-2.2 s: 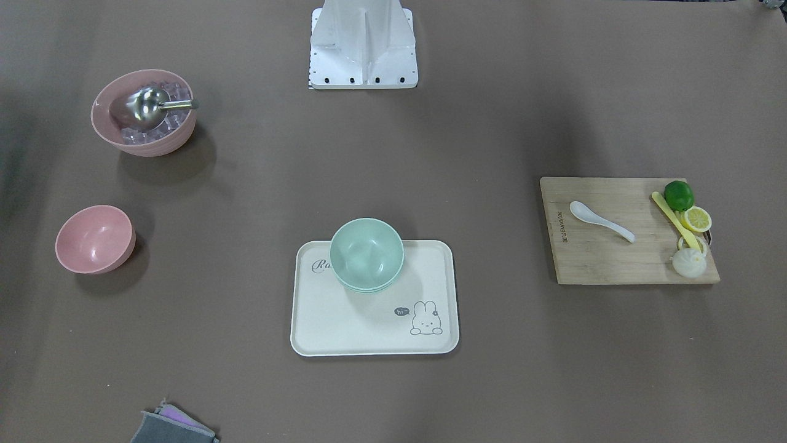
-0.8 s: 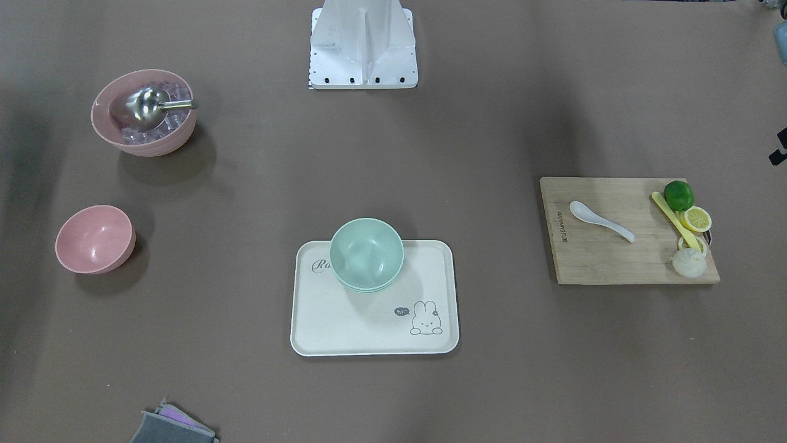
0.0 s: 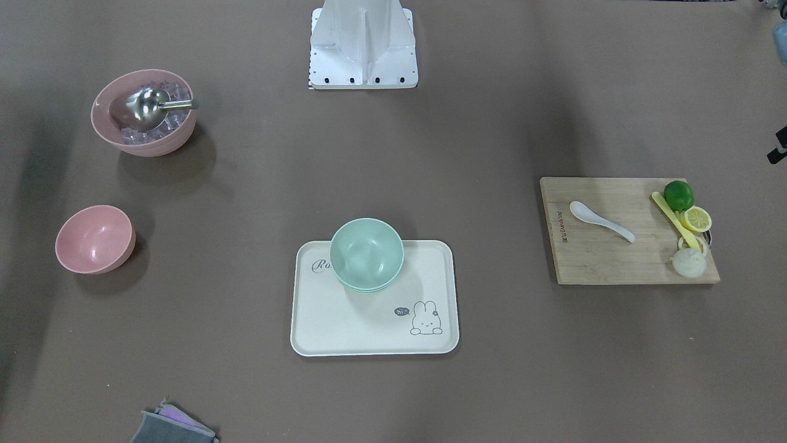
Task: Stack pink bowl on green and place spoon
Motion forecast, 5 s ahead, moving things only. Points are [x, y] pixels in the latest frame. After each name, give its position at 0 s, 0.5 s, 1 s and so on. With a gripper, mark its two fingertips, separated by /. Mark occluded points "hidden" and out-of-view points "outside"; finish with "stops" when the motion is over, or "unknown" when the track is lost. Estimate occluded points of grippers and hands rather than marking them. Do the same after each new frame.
small pink bowl: [95, 240] [95, 240] [95, 240] [95, 240] [95, 240] [95, 240] [125, 236] [193, 226] [260, 216] [311, 213] [338, 220]
robot's left gripper: outside/[770, 162] [758, 183]/[720, 184] [697, 203]/[663, 215] [662, 209]/[629, 224] [654, 210]/[621, 224] [653, 210]/[620, 224] [653, 210]/[620, 224] [652, 209]/[619, 223] [644, 212]/[616, 225] [625, 217]/[601, 229] [619, 219]/[597, 230]
robot's right gripper: outside outside [14, 209]/outside [59, 206]/[11, 218] [82, 217]/[39, 227] [84, 232]/[53, 239] [84, 235]/[69, 239] [115, 244]/[113, 245] [215, 225]/[213, 225] [296, 210]/[294, 210] [330, 219]/[328, 220]

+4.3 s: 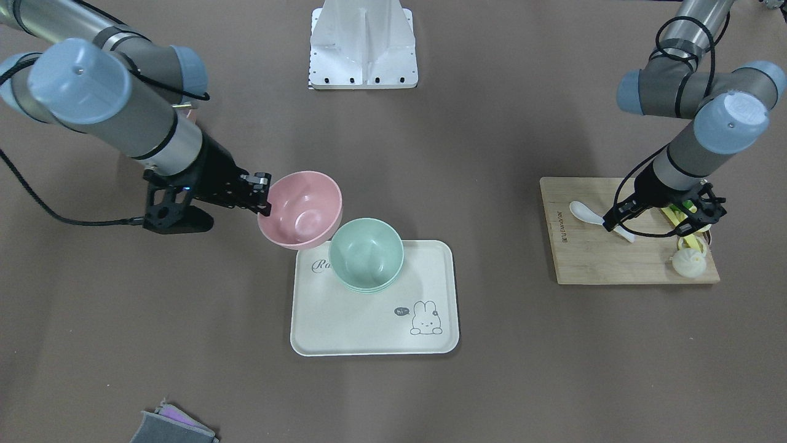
small pink bowl: [300, 210] [327, 217] [354, 224] [367, 236] [366, 246] stops
white spoon: [599, 220] [599, 220] [599, 220] [599, 220] [578, 220] [524, 221] [470, 221] [426, 229] [399, 251] [376, 269] [376, 269]
robot's left gripper: [632, 215]/[607, 227] [620, 219]/[597, 230] [618, 218]/[596, 230] [617, 218]/[595, 230] [603, 223]/[595, 228] [580, 225]/[575, 228] [504, 230]/[498, 233] [417, 234]/[410, 239] [405, 234]/[385, 246] [489, 195]/[449, 209] [638, 183]/[589, 186]
robot's right gripper: [268, 213]/[266, 213] [323, 216]/[320, 216] [334, 226]/[332, 226] [337, 231]/[335, 231] [344, 234]/[329, 234] [344, 225]/[297, 227] [256, 226]/[210, 229] [185, 225]/[140, 231] [172, 224]/[127, 229] [141, 228]/[94, 233] [34, 227]/outside

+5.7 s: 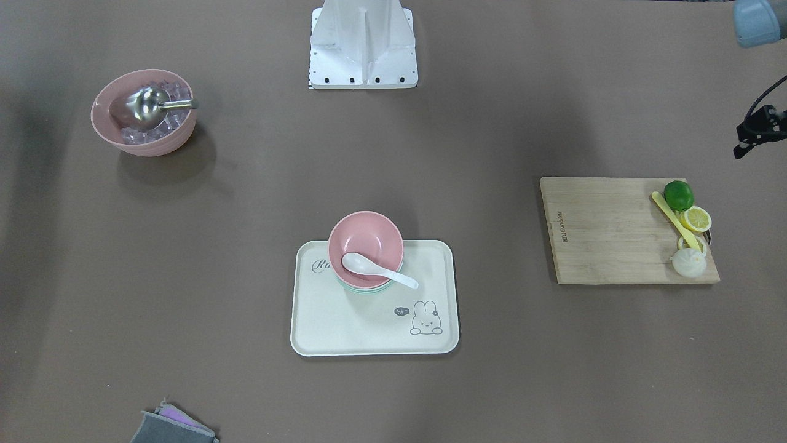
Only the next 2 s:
robot's left gripper: outside/[738, 156] outside/[747, 153] outside/[750, 165] stops

